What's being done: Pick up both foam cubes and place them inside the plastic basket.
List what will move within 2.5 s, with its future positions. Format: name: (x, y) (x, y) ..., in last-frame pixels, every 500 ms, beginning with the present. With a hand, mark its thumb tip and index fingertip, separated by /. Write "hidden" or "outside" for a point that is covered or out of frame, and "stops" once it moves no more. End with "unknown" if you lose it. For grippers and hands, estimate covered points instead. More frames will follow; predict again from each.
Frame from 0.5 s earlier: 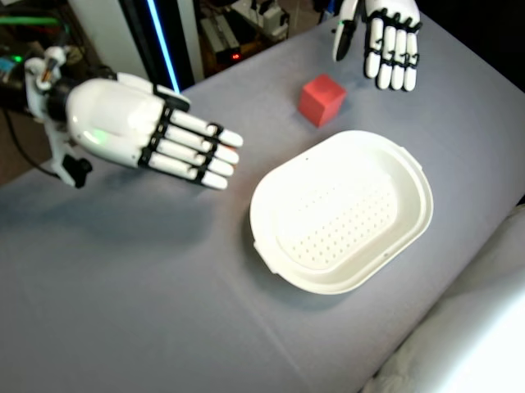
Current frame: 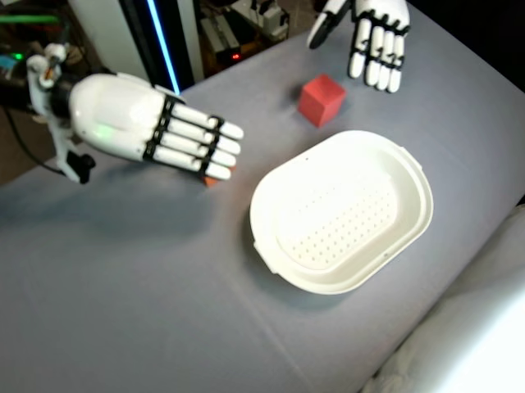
red foam cube: (322, 100) (322, 100) (322, 93) (368, 118) (360, 160) (354, 166)
orange foam cube: (212, 156) (212, 156) (209, 152) (275, 166) (307, 189) (317, 218)
left robot hand: (184, 106)/(242, 133) (189, 131)/(248, 151) (194, 138)/(238, 154) (257, 143)/(313, 162) (288, 134)/(349, 176) (274, 111)/(339, 151)
right robot hand: (311, 47)/(354, 76) (294, 71)/(325, 112) (310, 75)/(313, 102) (352, 104)/(373, 131) (357, 127)/(405, 165) (355, 99)/(419, 125)

